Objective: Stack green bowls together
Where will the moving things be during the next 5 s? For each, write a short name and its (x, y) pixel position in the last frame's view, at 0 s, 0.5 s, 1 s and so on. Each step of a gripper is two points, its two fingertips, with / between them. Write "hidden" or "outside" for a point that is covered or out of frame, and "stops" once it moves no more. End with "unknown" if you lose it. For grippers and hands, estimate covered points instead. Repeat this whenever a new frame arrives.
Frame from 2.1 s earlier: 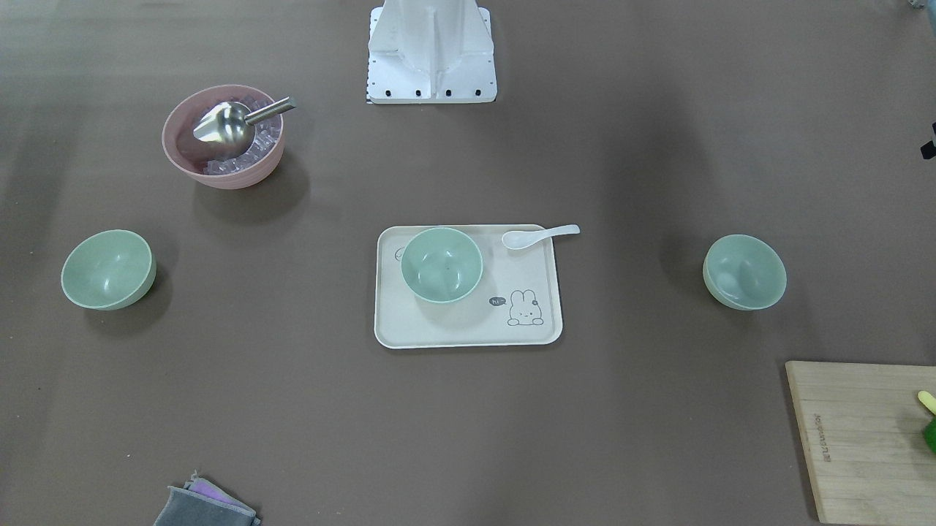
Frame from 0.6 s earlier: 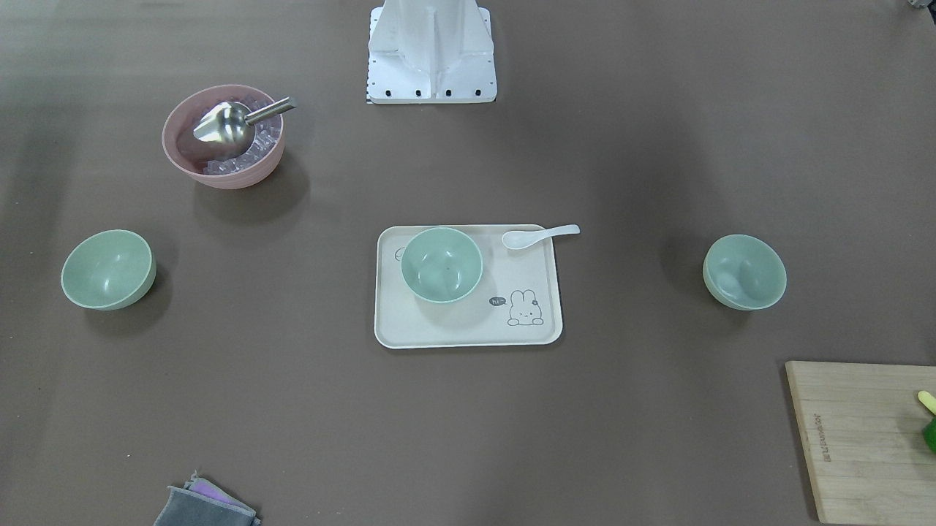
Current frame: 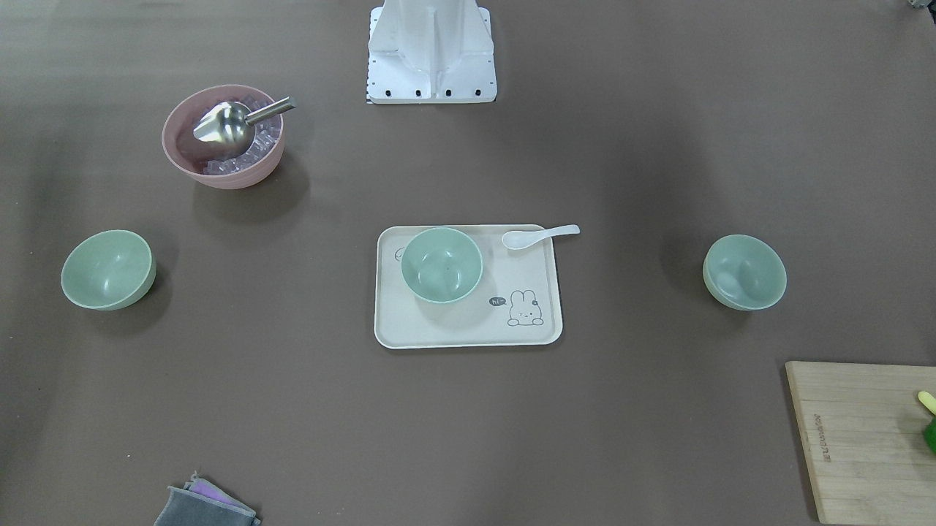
green bowl: (744, 272) (744, 272) (744, 272) (744, 272) (744, 272) (744, 272) (744, 272) (738, 270) (716, 262) (663, 263) (600, 261)
robot's left gripper: outside (934, 258)/(875, 243) (874, 273)/(821, 263) (835, 283)/(784, 275) (809, 284)/(768, 276) (792, 283)/(770, 278) (788, 283)/(774, 279) (781, 281)/(779, 280) (759, 272)/(757, 271) (710, 276)/(708, 275) (621, 273)/(619, 273)
robot's right gripper: outside (32, 259)/outside (71, 266)/(9, 273) (80, 264)/(18, 270) stops

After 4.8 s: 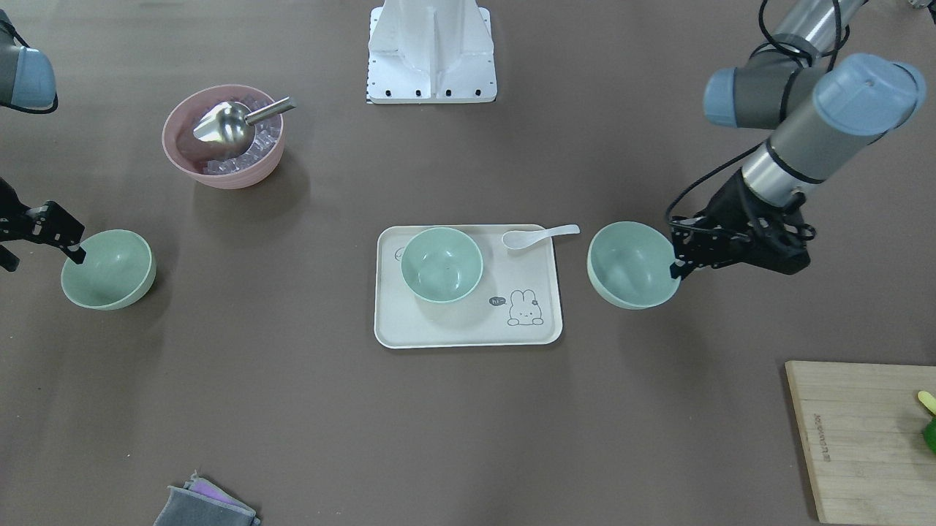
green bowl: (633, 264) (557, 256) (481, 248) (440, 245) (439, 247) (438, 255) (437, 262) stops
robot's left gripper: (661, 277)/(658, 276) (565, 262)/(562, 262) (494, 249)/(492, 249) (482, 247)/(480, 247) (483, 250)/(481, 250) (482, 255)/(480, 255) (481, 267)/(478, 267) (483, 268)/(480, 267) (482, 267)/(480, 267) (488, 266)/(470, 264) (528, 258)/(474, 252)

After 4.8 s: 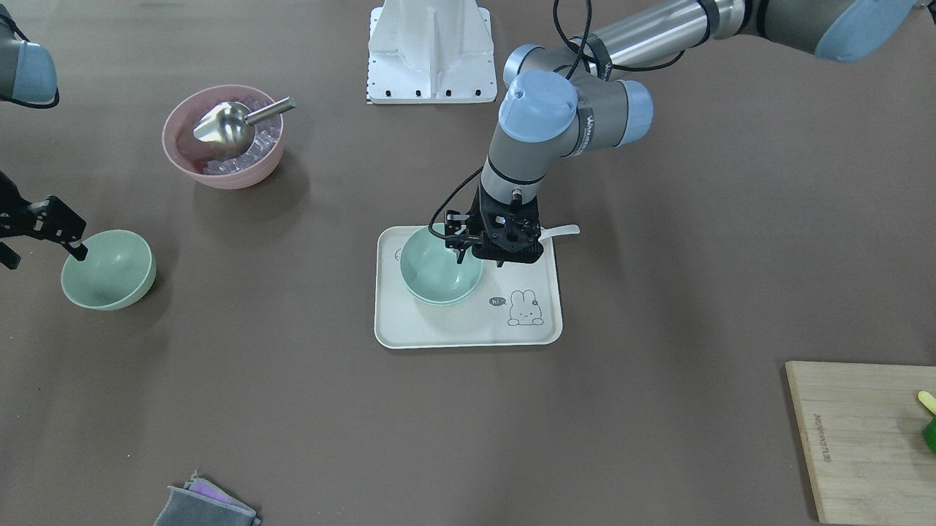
green bowl: (108, 270) (108, 270) (108, 270) (108, 270) (108, 270) (108, 270) (112, 268) (118, 265) (138, 269) (183, 269) (275, 253)
robot's left gripper: (500, 264)/(461, 260) (603, 250)/(546, 240) (781, 265)/(715, 247) (812, 264)/(744, 246) (811, 264)/(744, 245) (811, 264)/(744, 246) (811, 264)/(744, 246) (810, 263)/(742, 246) (831, 253)/(766, 238) (920, 233)/(858, 225) outside
robot's right gripper: (83, 259)/(20, 266) (77, 256)/(15, 263) (79, 250)/(19, 256) (91, 255)/(34, 261) (82, 265)/(47, 268) (82, 270)/(59, 272) (78, 270)/(64, 271) (74, 271)/(71, 271) (88, 277)/(85, 278) (135, 276)/(132, 276) (245, 255)/(242, 255)

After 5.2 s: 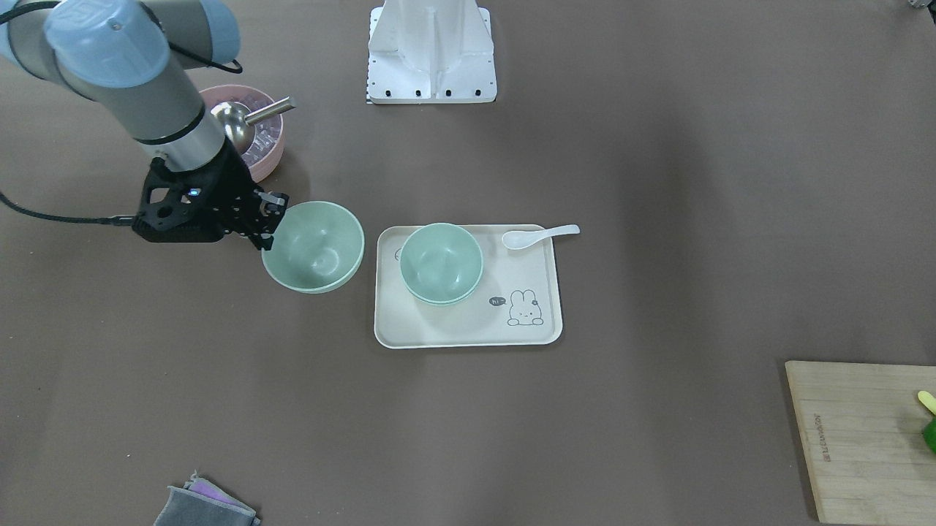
green bowl: (313, 247) (398, 237) (436, 235) (441, 240) (446, 244) (446, 249) (443, 253) (442, 256) stops
robot's right gripper: (281, 246)/(279, 246) (363, 229)/(360, 229) (410, 237)/(407, 237) (413, 240)/(410, 239) (409, 242)/(407, 241) (407, 245)/(404, 245) (404, 249)/(401, 249) (401, 253)/(399, 253) (402, 253)/(400, 252) (408, 253)/(396, 251) (429, 249)/(380, 243)

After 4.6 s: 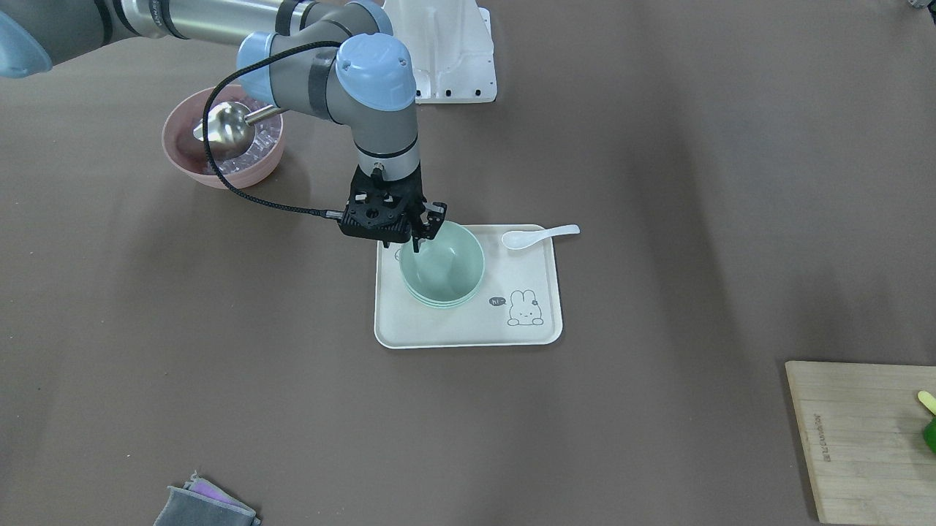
robot's right gripper: (413, 253)/(393, 250) (429, 249)/(373, 244) (367, 254)/(308, 252) (232, 275)/(163, 279) (36, 237)/outside outside outside outside stops

